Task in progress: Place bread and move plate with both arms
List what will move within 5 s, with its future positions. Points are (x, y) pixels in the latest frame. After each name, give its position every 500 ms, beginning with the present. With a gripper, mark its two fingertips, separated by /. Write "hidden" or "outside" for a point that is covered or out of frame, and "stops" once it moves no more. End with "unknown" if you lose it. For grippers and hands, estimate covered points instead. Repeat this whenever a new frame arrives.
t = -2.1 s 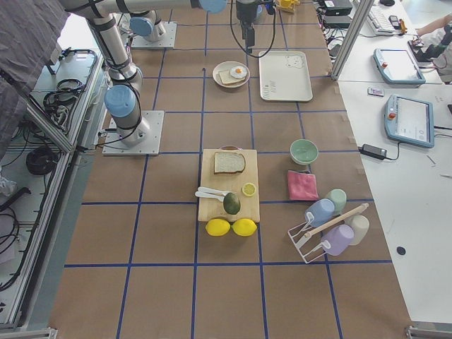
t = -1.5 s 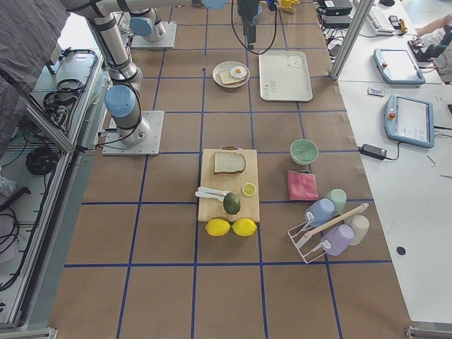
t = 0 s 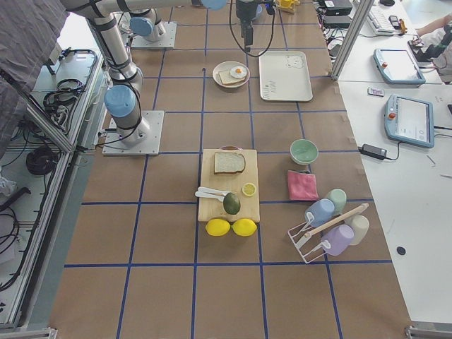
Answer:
plain bread slice: (230, 162) (230, 162) (230, 162) (230, 162) (230, 162) (230, 162) (230, 162) (230, 162) (230, 162) (230, 161) (237, 143)
robot's right gripper: (245, 38)/(247, 52) (244, 40)/(247, 53) (242, 56)/(244, 68) (237, 87)/(237, 98) (230, 131)/(229, 144) (227, 146)/(226, 160) (226, 149)/(226, 163) (224, 152)/(224, 165) (223, 157)/(223, 164) (223, 159)/(223, 161) (230, 146)/(230, 148)

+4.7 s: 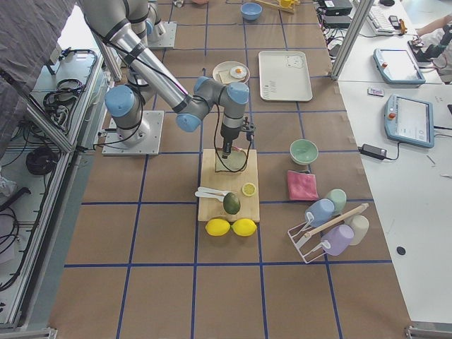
plain bread slice: (230, 161) (242, 129) (244, 106) (240, 87) (236, 71) stops
robot's left gripper: outside outside outside outside outside outside outside outside outside outside outside/(236, 1)
robot's right gripper: (225, 157)/(225, 158) (237, 131)/(237, 132) (238, 88)/(238, 89) (235, 67)/(235, 68) (231, 68)/(231, 69) (232, 70)/(231, 71) (230, 72)/(230, 73) (228, 71)/(228, 72) (229, 66)/(227, 72) (237, 51)/(234, 62) (255, 49)/(255, 61)

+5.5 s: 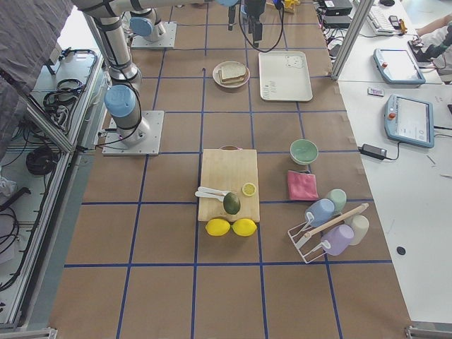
plain bread slice: (233, 71) (233, 71) (233, 71) (233, 72) (234, 71) (247, 64) (260, 57) (271, 55) (278, 62) (280, 65) (281, 66)
round cream plate: (231, 74) (231, 74) (231, 74) (231, 75) (232, 75) (245, 68) (259, 61) (270, 59) (277, 65) (280, 68) (281, 69)
bread slice with fried egg: (232, 76) (232, 76) (232, 76) (231, 76) (232, 76) (246, 69) (260, 62) (271, 60) (278, 66) (280, 70) (281, 71)
robot's left gripper: (230, 22)/(231, 29) (227, 43)/(229, 48) (228, 54)/(231, 58) (228, 61)/(229, 64) (228, 63)/(228, 63) (234, 57)/(234, 58) (248, 50)/(248, 50) (266, 47)/(266, 47) (272, 54)/(272, 54) (273, 58)/(273, 58) (270, 47)/(276, 49)

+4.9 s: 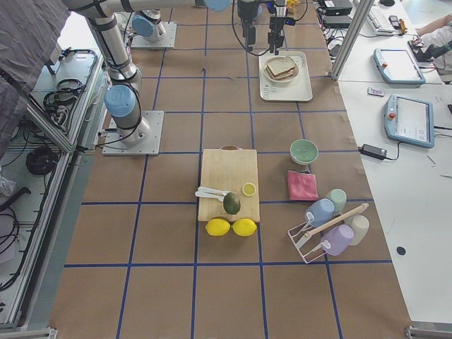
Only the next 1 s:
robot's left gripper: (272, 53)/(276, 54) (259, 26)/(267, 29) outside/(243, 5)

